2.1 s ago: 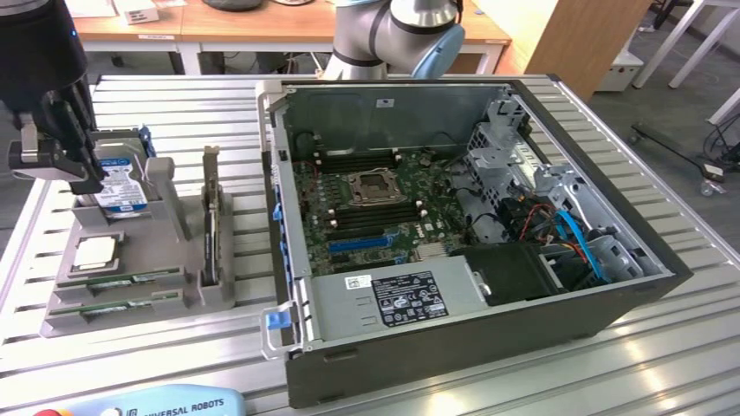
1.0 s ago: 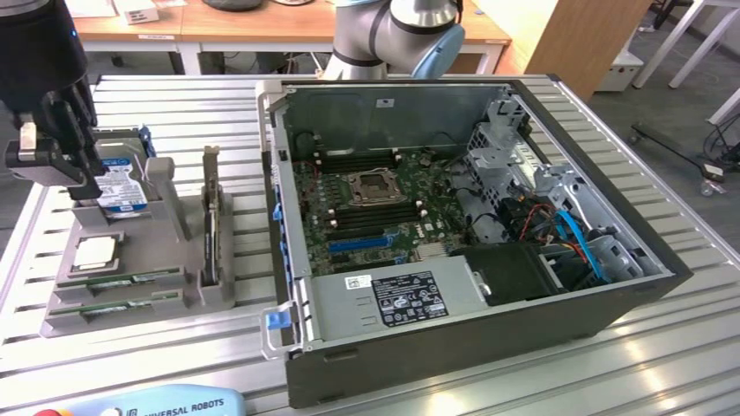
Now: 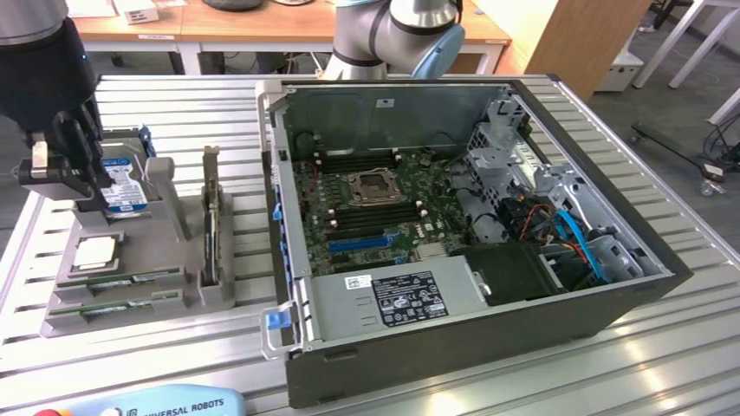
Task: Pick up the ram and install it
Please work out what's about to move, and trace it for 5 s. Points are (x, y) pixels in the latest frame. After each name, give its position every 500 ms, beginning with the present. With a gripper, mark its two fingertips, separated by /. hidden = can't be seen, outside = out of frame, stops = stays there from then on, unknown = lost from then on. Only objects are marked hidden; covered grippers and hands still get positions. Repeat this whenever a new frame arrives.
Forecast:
gripper: (100, 187)/(96, 207) (103, 193)/(99, 213) (106, 199)/(102, 219) (109, 204)/(105, 224) (112, 209)/(108, 229) (112, 211)/(109, 230) (113, 211)/(109, 231) (111, 218)/(107, 238) (109, 227)/(105, 248) (107, 236)/(103, 257) (106, 240)/(102, 262)

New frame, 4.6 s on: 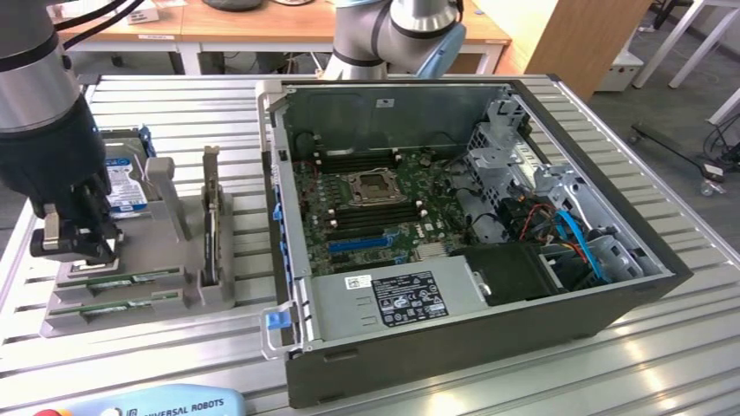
gripper: (107, 237)/(103, 259) (106, 240)/(102, 262) (107, 242)/(103, 264) (110, 247)/(107, 269) (113, 252)/(110, 274) (116, 257)/(113, 278) (119, 261)/(115, 282) (121, 265)/(118, 286) (122, 266)/(119, 287) (121, 270)/(118, 292) (123, 275)/(120, 296)

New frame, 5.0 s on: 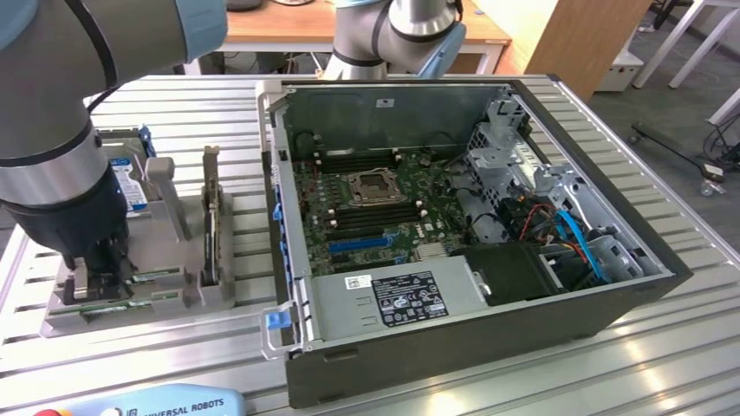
gripper: (123, 275)/(120, 296) (125, 280)/(122, 301) (128, 284)/(125, 306) (130, 288)/(127, 309) (131, 290)/(128, 311) (132, 291)/(129, 312) (134, 291)/(132, 312) stops

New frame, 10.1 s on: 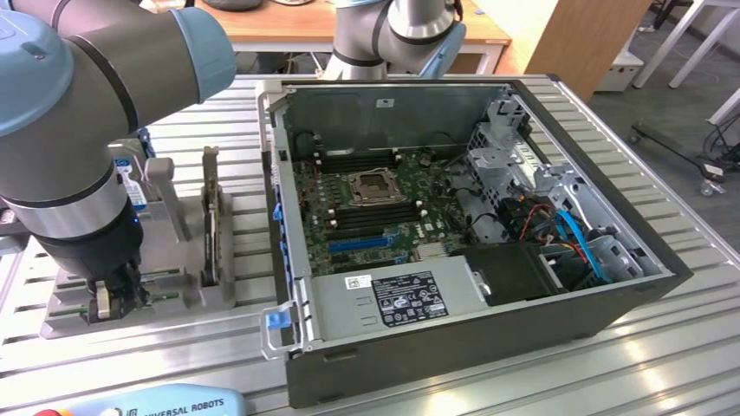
green RAM stick: (116, 305) (115, 304) (114, 303) (112, 300) (109, 296) (104, 291) (99, 285) (94, 279) (89, 272) (83, 263) (77, 255)
gripper: (135, 302)/(135, 303) (134, 301)/(134, 302) (133, 299)/(133, 301) (132, 296)/(131, 297) (129, 291)/(129, 292) (126, 285)/(126, 286) (122, 278)/(121, 279) (117, 271)/(117, 273) (113, 265)/(113, 266) (109, 257)/(108, 258) (103, 247)/(102, 248)

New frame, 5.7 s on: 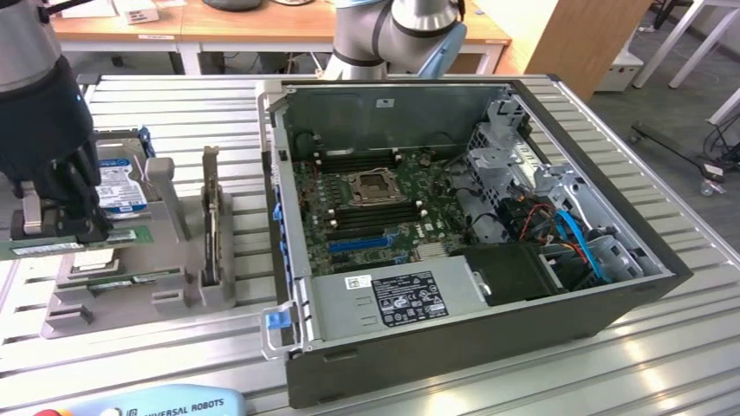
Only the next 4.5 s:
green RAM stick: (69, 243) (62, 232) (54, 223) (48, 213) (41, 202) (35, 191) (31, 183) (29, 181) (37, 180) (49, 179)
gripper: (96, 235)/(95, 236) (90, 225)/(90, 227) (85, 215)/(84, 217) (79, 205)/(78, 206) (72, 193)/(72, 195) (66, 181)/(65, 183) (61, 173)/(60, 174) (60, 172)/(60, 173) (64, 171)/(63, 173) (85, 170)/(85, 171)

